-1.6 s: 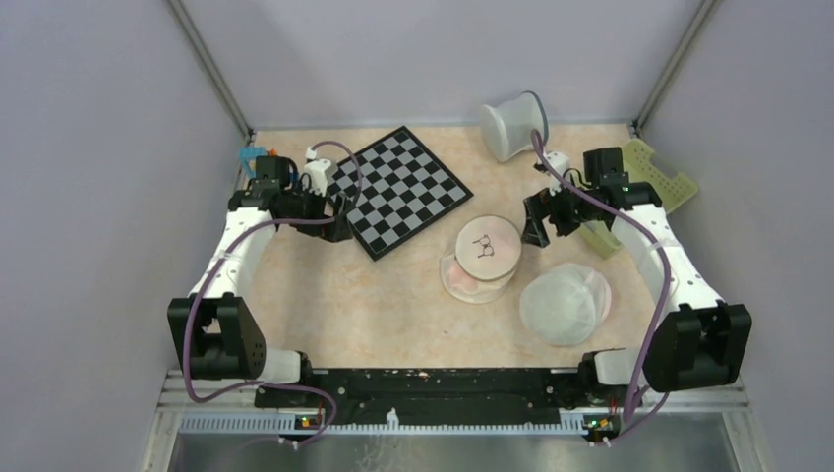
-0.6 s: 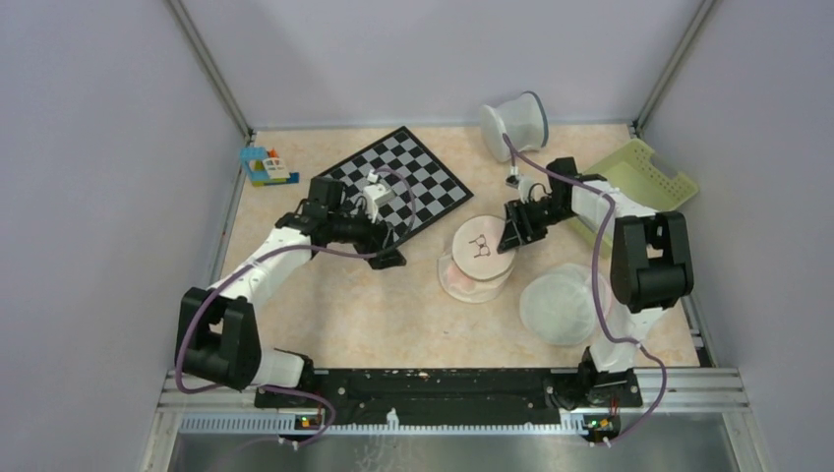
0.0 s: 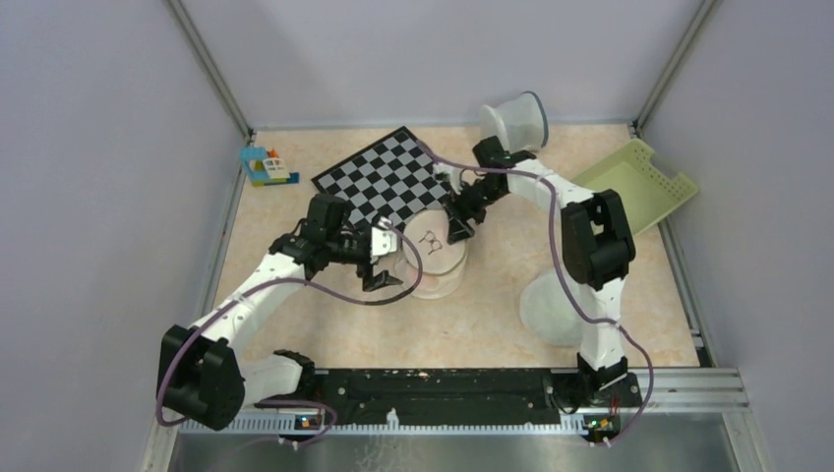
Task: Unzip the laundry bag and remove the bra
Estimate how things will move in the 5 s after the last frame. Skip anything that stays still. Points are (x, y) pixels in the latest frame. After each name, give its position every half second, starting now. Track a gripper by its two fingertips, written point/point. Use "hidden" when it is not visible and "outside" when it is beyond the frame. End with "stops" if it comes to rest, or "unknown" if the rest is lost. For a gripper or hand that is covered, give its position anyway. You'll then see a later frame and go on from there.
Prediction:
white mesh laundry bag with bra symbol: (434, 253) (429, 255) (425, 256) (422, 257) (421, 258) (418, 258) (420, 258) (421, 258) (428, 259) (437, 264) (449, 271)
pink bra: (434, 270) (429, 268) (425, 266) (422, 268) (421, 272) (420, 274) (421, 274) (422, 274) (430, 272) (439, 273) (449, 280)
robot's left gripper: (402, 242)/(403, 280) (397, 249)/(389, 283) (420, 250)/(409, 280) (462, 258)/(459, 291) (382, 225)/(397, 260) (380, 246)/(385, 282) (393, 250)/(387, 276) (402, 253)/(397, 265) (407, 253)/(407, 253) (421, 244)/(421, 244) (430, 246)/(430, 246)
robot's right gripper: (448, 242)/(454, 226) (444, 233)/(453, 212) (481, 256)/(493, 244) (488, 259)/(501, 256) (452, 262)/(468, 266) (457, 250)/(457, 250) (458, 247)/(458, 247) (469, 238)/(471, 238) (469, 233)/(480, 228) (465, 247)/(471, 244) (453, 247)/(457, 239)

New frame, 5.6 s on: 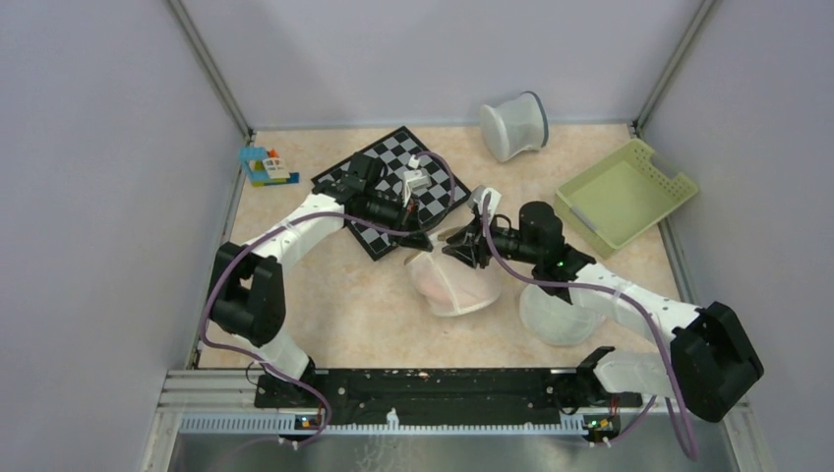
white mesh laundry bag with bra symbol: (452, 274) (453, 275) (455, 276) (455, 279) (450, 279) (445, 280) (440, 280) (438, 283) (436, 285) (432, 289) (430, 289)
pink bra: (452, 283) (453, 284) (453, 286) (455, 288) (452, 290) (448, 292) (444, 293) (440, 294) (437, 295) (433, 298) (431, 298)
robot's left gripper: (433, 248)/(433, 248) (434, 250)/(434, 250) (433, 254)/(433, 254) (434, 254)/(434, 254) (419, 247)/(419, 247) (416, 223)/(417, 250) (433, 253)/(433, 258) (414, 257)/(414, 257) (435, 243)/(435, 271) (434, 263)/(434, 263) (412, 265)/(412, 265)
robot's right gripper: (442, 247)/(445, 241) (440, 245)/(444, 238) (441, 247)/(446, 238) (441, 246)/(441, 246) (461, 238)/(461, 238) (456, 248)/(456, 248) (450, 257)/(450, 257) (468, 251)/(468, 251) (458, 255)/(458, 255) (458, 254)/(458, 254) (467, 255)/(467, 255)

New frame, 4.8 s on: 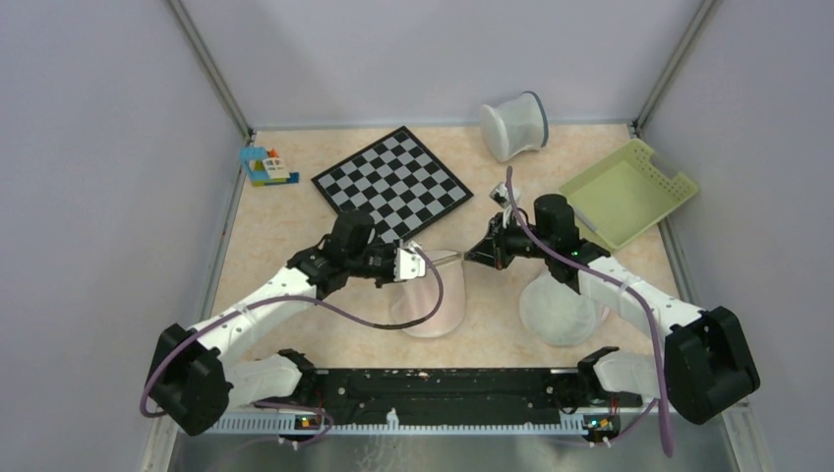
white mesh laundry bag with bra symbol: (429, 292) (431, 283) (433, 282) (435, 285) (438, 278) (441, 270) (444, 263) (447, 271) stops
pink bra: (430, 300) (433, 295) (433, 293) (438, 290) (441, 286) (445, 282) stops
robot's left gripper: (417, 269)/(417, 269) (423, 241)/(425, 271) (438, 267)/(438, 267) (416, 270)/(416, 271) (438, 239)/(442, 266) (446, 266)/(446, 266) (418, 254)/(418, 258) (445, 250)/(445, 280) (441, 266)/(441, 266) (427, 271)/(427, 271) (430, 272)/(430, 272)
robot's right gripper: (467, 254)/(467, 254) (462, 258)/(462, 258) (461, 257)/(461, 257) (472, 253)/(472, 253) (461, 261)/(461, 261) (466, 256)/(466, 256) (479, 254)/(479, 254) (469, 262)/(469, 262) (479, 259)/(479, 259) (484, 260)/(484, 260) (474, 259)/(474, 259)

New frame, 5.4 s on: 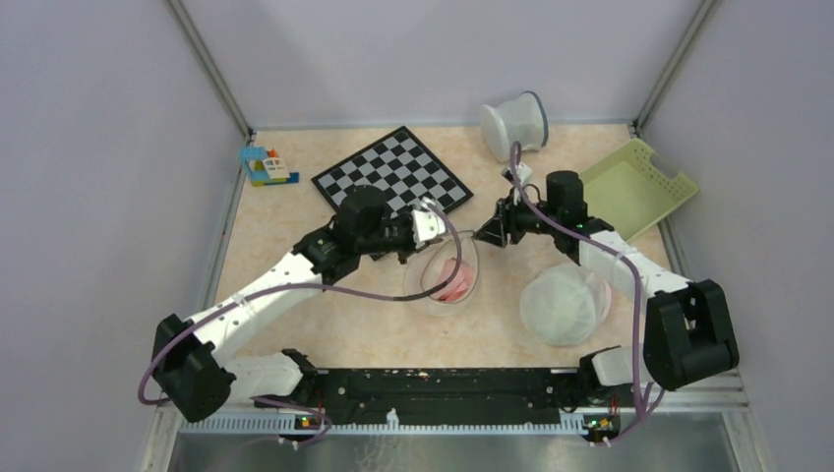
white mesh laundry bag with bra symbol: (442, 272) (439, 264) (437, 256) (437, 256) (439, 258) (435, 267) (425, 259) (417, 253) (410, 252) (413, 250) (415, 246)
pink bra: (451, 280) (450, 277) (451, 273) (451, 272) (451, 273) (449, 277) (441, 261) (438, 250) (431, 247) (438, 218) (420, 189)
robot's left gripper: (441, 238)/(441, 238) (429, 210)/(429, 210) (396, 204)/(409, 213) (444, 244)/(448, 259) (461, 267)/(460, 289) (469, 274)/(469, 280) (454, 245)/(454, 245) (446, 226)/(446, 226) (445, 224)/(445, 224) (431, 190)/(431, 190) (416, 156)/(416, 156)
robot's right gripper: (475, 234)/(482, 227) (485, 250)/(498, 240) (487, 269)/(498, 261) (484, 271)/(491, 268) (475, 269)/(478, 269) (471, 269)/(473, 269) (477, 265)/(485, 264) (470, 267)/(479, 268) (459, 257)/(460, 258) (467, 261)/(467, 261) (471, 261)/(471, 261)

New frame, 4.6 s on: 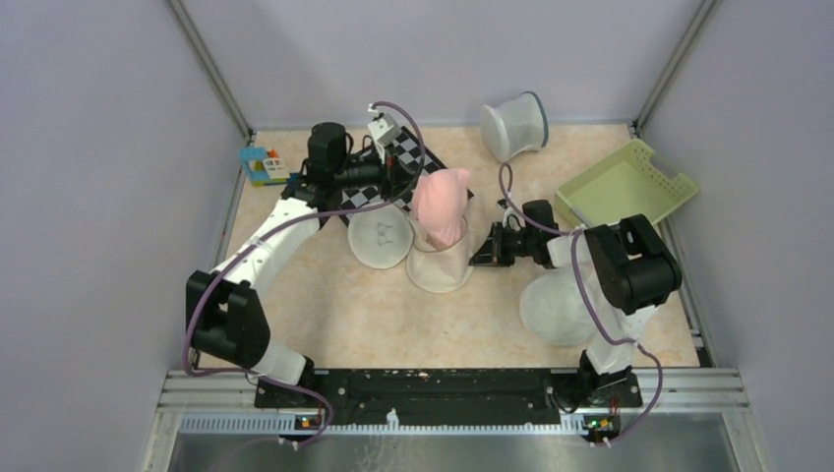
pink bra: (440, 207) (411, 182) (428, 170) (420, 195) (430, 233) (446, 212) (522, 165) (585, 154) (643, 155) (649, 164) (622, 193)
robot's left gripper: (425, 180)/(425, 180) (415, 144)/(415, 144) (416, 127)/(416, 127) (418, 155)/(418, 155) (431, 190)/(431, 190) (436, 177)/(436, 177) (425, 140)/(437, 179) (427, 145)/(439, 182) (428, 153)/(440, 188) (431, 156)/(442, 191) (431, 160)/(441, 195)
robot's right gripper: (469, 262)/(469, 262) (471, 261)/(471, 261) (471, 252)/(483, 248) (480, 234)/(488, 217) (463, 214)/(464, 195) (454, 200)/(454, 200) (522, 148)/(522, 148) (619, 117)/(619, 117) (649, 132)/(649, 132) (662, 135)/(662, 135) (615, 197)/(615, 197)

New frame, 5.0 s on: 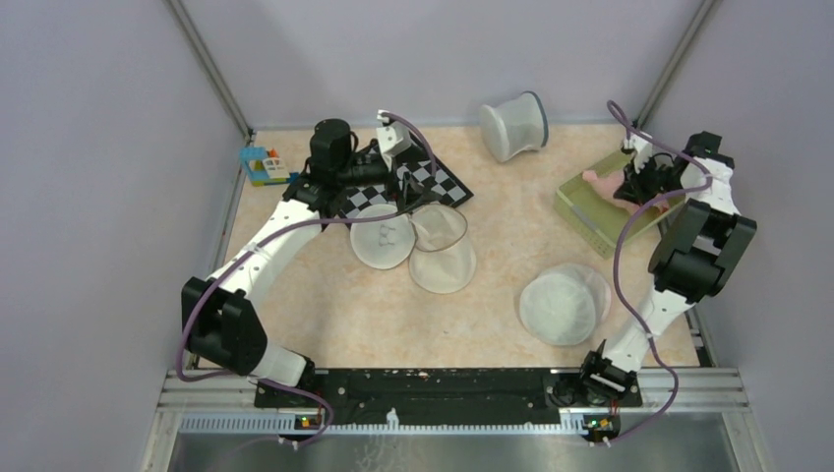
white mesh laundry bag with bra symbol: (417, 245) (417, 245) (417, 245) (420, 245) (423, 244) (426, 244) (434, 238) (442, 232) (452, 236) (459, 247) (455, 243)
robot's left gripper: (431, 159)/(441, 194) (425, 177)/(437, 208) (382, 196)/(405, 208) (338, 225)/(361, 219) (349, 250)/(363, 241) (370, 231)/(370, 231) (400, 202)/(400, 202) (411, 213)/(411, 213) (434, 223)/(434, 223) (449, 265)/(451, 281) (422, 236)/(436, 257)
robot's right gripper: (615, 195)/(615, 195) (609, 213)/(618, 201) (600, 202)/(614, 185) (514, 214)/(527, 202) (474, 231)/(485, 223) (459, 241)/(466, 236) (451, 254)/(457, 249) (449, 250)/(456, 244) (486, 222)/(494, 220) (492, 219)/(504, 218) (470, 228)/(483, 222)

